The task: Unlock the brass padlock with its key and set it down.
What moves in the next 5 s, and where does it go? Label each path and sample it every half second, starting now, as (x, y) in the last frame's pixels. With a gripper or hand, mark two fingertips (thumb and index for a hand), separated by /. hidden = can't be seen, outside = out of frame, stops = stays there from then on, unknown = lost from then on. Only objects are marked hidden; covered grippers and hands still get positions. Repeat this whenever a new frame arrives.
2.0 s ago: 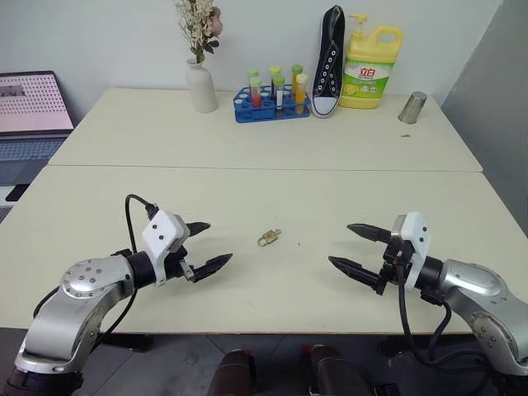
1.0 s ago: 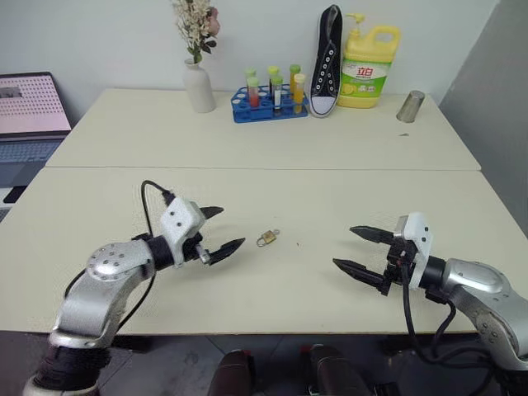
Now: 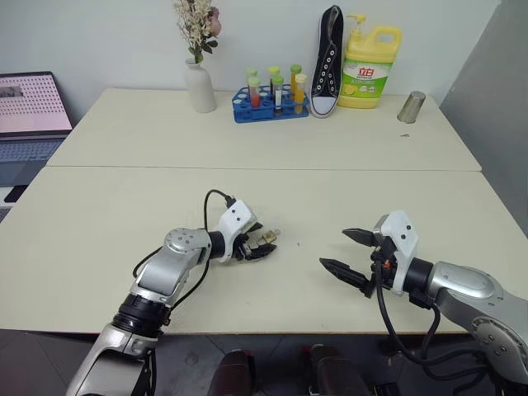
brass padlock: (267, 238) (270, 238) (286, 233) (283, 233) (280, 237) (284, 238) (283, 237) (282, 238) (281, 237) (281, 236) (283, 241)
small silver key: (277, 232) (280, 234) (302, 231) (299, 233) (295, 238) (299, 238) (297, 238) (297, 239) (296, 238) (295, 238) (298, 243)
left gripper: (263, 225)/(277, 246) (271, 233)/(276, 242) (293, 225)/(293, 239) (290, 224)/(286, 238) (285, 228)/(283, 242) (290, 229)/(286, 243) (289, 228)/(286, 243) (289, 230)/(285, 244) (287, 228)/(284, 243) (286, 227)/(283, 242) (290, 233)/(286, 247)
right gripper: (342, 231)/(319, 259) (342, 230)/(318, 258) (345, 235)/(323, 265) (322, 220)/(307, 252) (301, 225)/(289, 253) (295, 231)/(289, 246) (294, 236)/(291, 242) (293, 239)/(292, 242) (292, 238)/(291, 241) (291, 237)/(291, 240) (306, 227)/(299, 248)
human hand: outside outside (16, 173)/(27, 178) outside outside outside outside (24, 142)/(40, 140) (25, 130)/(39, 132) outside outside

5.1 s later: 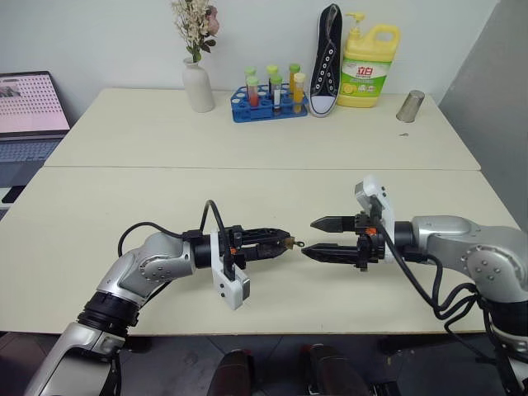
brass padlock: (284, 243) (285, 242) (286, 240) (285, 238) (283, 238) (288, 235) (299, 229) stops
left gripper: (290, 234)/(287, 248) (291, 233)/(288, 247) (293, 231)/(289, 246) (293, 230)/(289, 246) (289, 232)/(289, 252) (280, 220)/(278, 261) (266, 206)/(268, 211) (284, 216)/(285, 220) (293, 222)/(292, 228) (295, 220)/(294, 225) (297, 219)/(296, 223)
right gripper: (310, 224)/(301, 250) (292, 225)/(283, 249) (288, 228)/(280, 245) (284, 235)/(281, 241) (282, 236)/(280, 243) (289, 232)/(286, 239) (299, 226)/(297, 233) stops

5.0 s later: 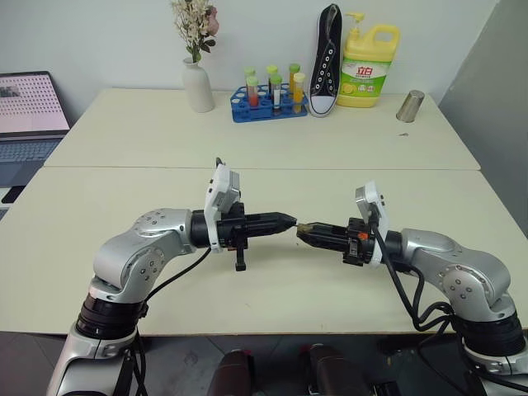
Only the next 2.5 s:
brass padlock: (300, 226) (302, 227) (303, 233) (300, 250) (299, 255) (296, 256)
left gripper: (297, 219)/(296, 223) (280, 220)/(280, 229) (263, 224)/(263, 247) (264, 233)/(262, 282) (266, 236)/(265, 282) (263, 234)/(266, 277)
right gripper: (299, 227)/(296, 234) (301, 229)/(298, 236) (302, 235)/(299, 241) (298, 251)/(296, 256) (314, 245)/(307, 258) (342, 230)/(325, 257)

